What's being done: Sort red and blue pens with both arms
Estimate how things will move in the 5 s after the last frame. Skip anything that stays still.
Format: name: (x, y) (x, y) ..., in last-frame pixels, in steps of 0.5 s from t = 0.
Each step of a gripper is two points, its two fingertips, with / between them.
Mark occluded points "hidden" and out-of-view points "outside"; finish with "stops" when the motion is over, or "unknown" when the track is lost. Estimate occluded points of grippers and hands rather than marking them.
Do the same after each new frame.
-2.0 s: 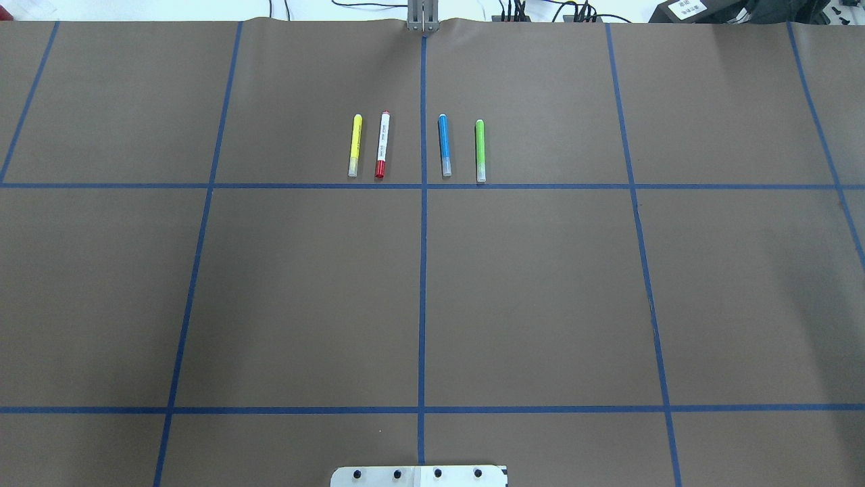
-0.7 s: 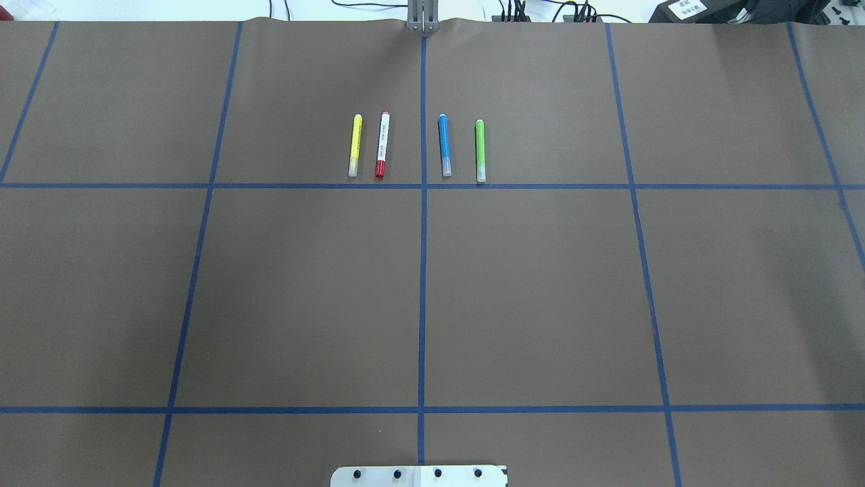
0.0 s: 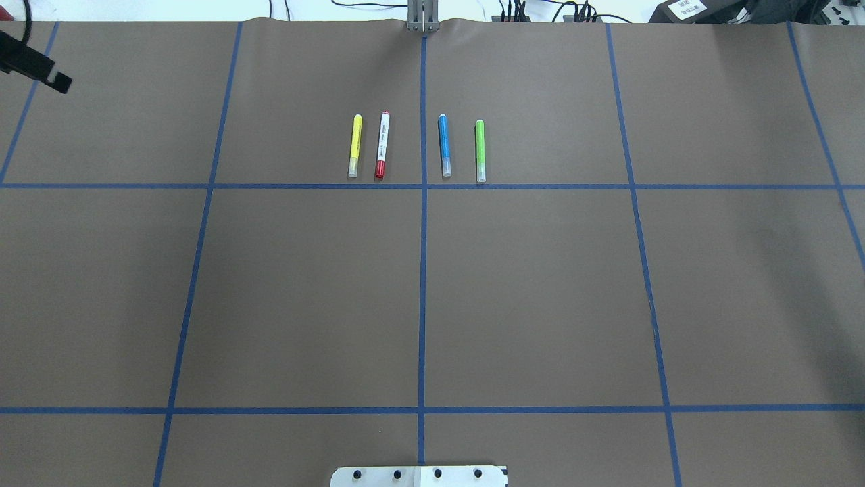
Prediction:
white marker with red cap: (383, 145) (383, 145) (383, 145) (383, 145) (383, 145) (383, 145) (383, 145) (383, 145) (383, 146) (388, 132) (374, 109)
robot's left gripper: (74, 76)/(125, 91) (240, 123)/(284, 144) (300, 142)/(346, 154) (342, 155)/(390, 156) (368, 157)/(410, 159) (375, 165)/(400, 168) (375, 166)/(396, 168) (373, 167)/(390, 169) (375, 168)/(385, 169) (381, 158)/(390, 159) (383, 137)/(392, 136)

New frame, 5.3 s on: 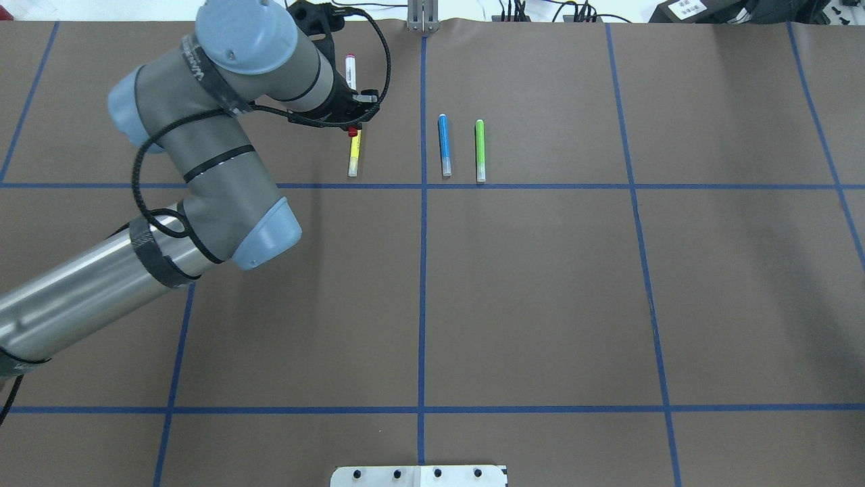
white marker with red cap: (351, 95) (239, 80) (111, 62) hidden hidden hidden hidden hidden hidden hidden hidden
robot's left gripper: (346, 124)/(357, 123) (231, 114)/(244, 115) (82, 91)/(97, 96) outside outside outside outside outside outside outside outside

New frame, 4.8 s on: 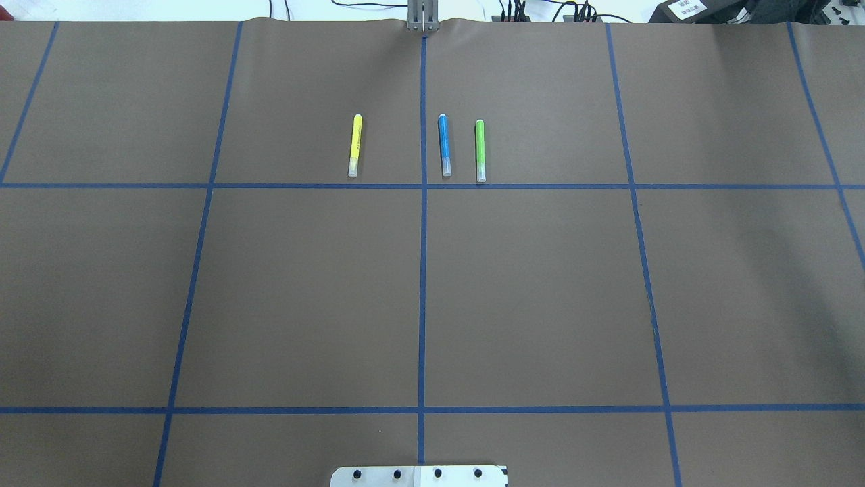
robot's right gripper: outside outside outside outside outside outside (800, 145)/(846, 136) (654, 131)/(704, 131) (531, 134)/(583, 137) (470, 133)/(520, 134) (442, 157)/(486, 156)

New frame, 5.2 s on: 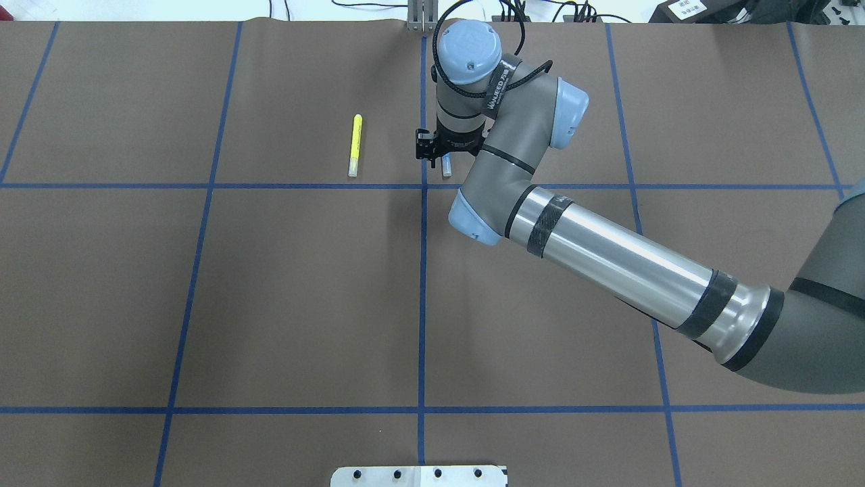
blue pen: (445, 145) (445, 145) (445, 145) (445, 145) (446, 145) (439, 137) (433, 124) (436, 93) (493, 84) (577, 80) (715, 91)
robot's right gripper: (436, 162)/(477, 161) (434, 173)/(463, 172) (439, 175)/(457, 174) (440, 175)/(457, 175) (442, 175)/(455, 175) (442, 173)/(450, 173) (429, 155)/(437, 155) (433, 124)/(442, 125) (490, 121)/(501, 122) (595, 118)/(606, 118) (714, 142)/(725, 142)

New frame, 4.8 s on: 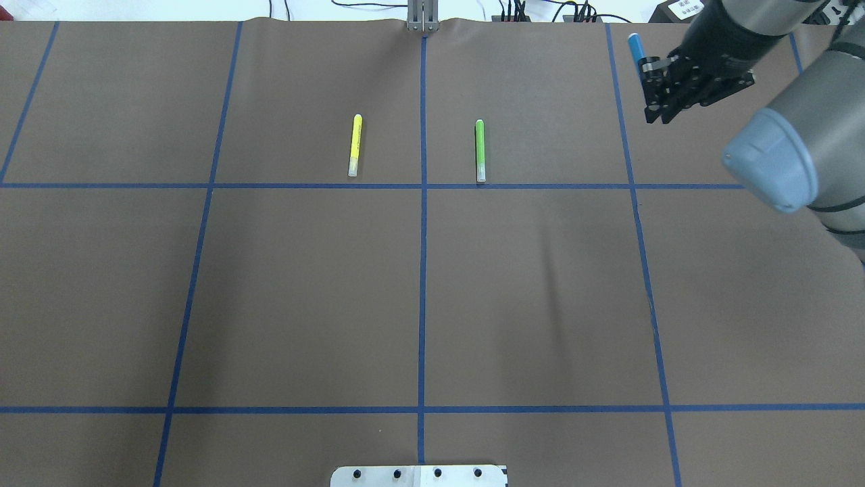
blue pen: (645, 73) (785, 109) hidden hidden hidden hidden hidden hidden hidden hidden hidden
robot's right gripper: (650, 121)/(661, 121) (792, 158)/(803, 158) outside outside outside outside outside outside outside outside outside

